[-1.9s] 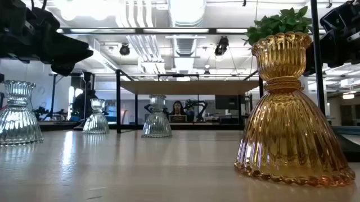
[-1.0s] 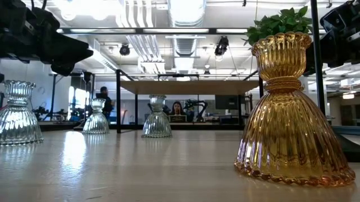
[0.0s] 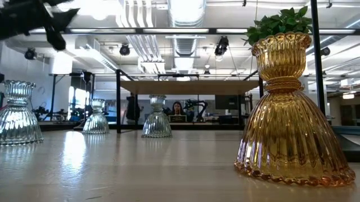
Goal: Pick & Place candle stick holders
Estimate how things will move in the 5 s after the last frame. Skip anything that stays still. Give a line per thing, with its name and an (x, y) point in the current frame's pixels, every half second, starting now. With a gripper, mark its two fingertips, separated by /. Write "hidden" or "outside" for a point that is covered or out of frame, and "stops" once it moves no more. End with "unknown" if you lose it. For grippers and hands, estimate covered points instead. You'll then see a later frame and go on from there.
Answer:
black metal candlestick holder: (323, 82) (323, 82) (323, 82) (323, 82) (323, 82) (323, 82) (323, 82) (323, 82) (323, 82) (320, 75) (249, 49)
robot's left gripper: (84, 5)/outside outside outside outside stops
robot's right gripper: outside outside outside outside outside (350, 44)/(350, 44) (333, 49)/(328, 54) (332, 33)/(315, 52) (323, 17)/(308, 36) (298, 32)/(298, 34) (240, 13)/(240, 13)

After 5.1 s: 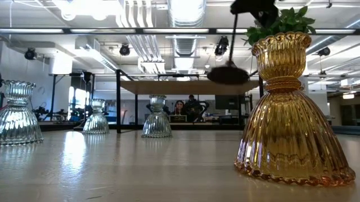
black metal candlestick holder: (231, 43) (201, 20) (189, 25) (189, 34) (188, 46) (185, 50) (179, 48) (181, 49) (190, 51) (179, 49) (172, 56)
robot's right gripper: (231, 8)/(231, 9) outside outside (187, 27)/(187, 27) (184, 45)/(184, 45) (185, 45)/(185, 45) (177, 37)/(177, 37) (179, 42)/(179, 42) (186, 44)/(186, 44) (176, 40)/(176, 40) (167, 47)/(167, 47)

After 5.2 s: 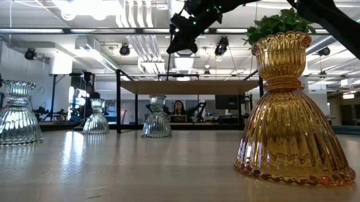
robot's left gripper: outside outside outside outside outside (85, 3)/outside (88, 31)/(93, 29) (82, 54)/(88, 53) (78, 69)/(84, 67) (76, 74)/(84, 73) (72, 78)/(83, 79)
robot's right gripper: (167, 50)/(167, 50) (166, 50)/(166, 51) (164, 47)/(164, 48) (164, 47)/(165, 48) (170, 51)/(174, 54) (191, 45)/(193, 50) (210, 5)/(210, 11) outside outside outside outside

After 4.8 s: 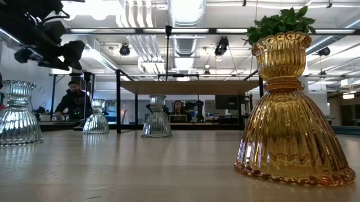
black metal candlestick holder: (85, 102) (85, 102) (85, 102) (85, 102) (84, 100) (90, 74) (104, 29) (130, 7) (164, 6) (180, 2) (188, 2)
robot's left gripper: (70, 71)/(81, 72) (74, 85)/(85, 86) (78, 91)/(89, 91) (83, 93)/(92, 94) (86, 90)/(86, 90) (92, 63)/(93, 63) (108, 15)/(108, 15) outside outside outside outside

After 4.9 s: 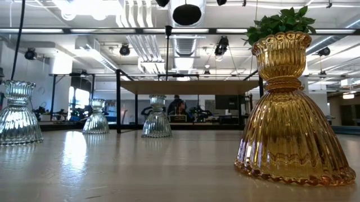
black metal candlestick holder: (187, 3) (191, 0) (196, 0) (197, 0) (192, 0) (188, 0) (190, 0) (193, 3) (195, 11) (196, 25) (197, 39)
robot's left gripper: outside outside outside outside outside outside outside outside (115, 17)/(122, 12) (105, 24)/(112, 21) (102, 26)/(110, 23)
robot's right gripper: outside outside outside outside outside outside outside outside outside (193, 20)/(193, 20) (202, 38)/(202, 38)

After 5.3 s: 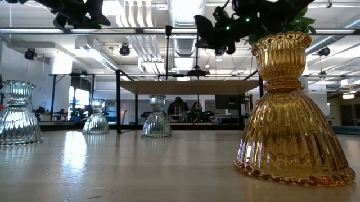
black metal candlestick holder: (197, 48) (194, 54) (191, 59) (191, 61) stops
robot's right gripper: (196, 45)/(196, 45) (189, 55)/(189, 55) (190, 57)/(190, 57) (189, 61)/(189, 61) (189, 62)/(189, 62) (188, 63)/(190, 64) (188, 60)/(193, 62) (196, 50)/(202, 53) (229, 1)/(230, 6) outside outside

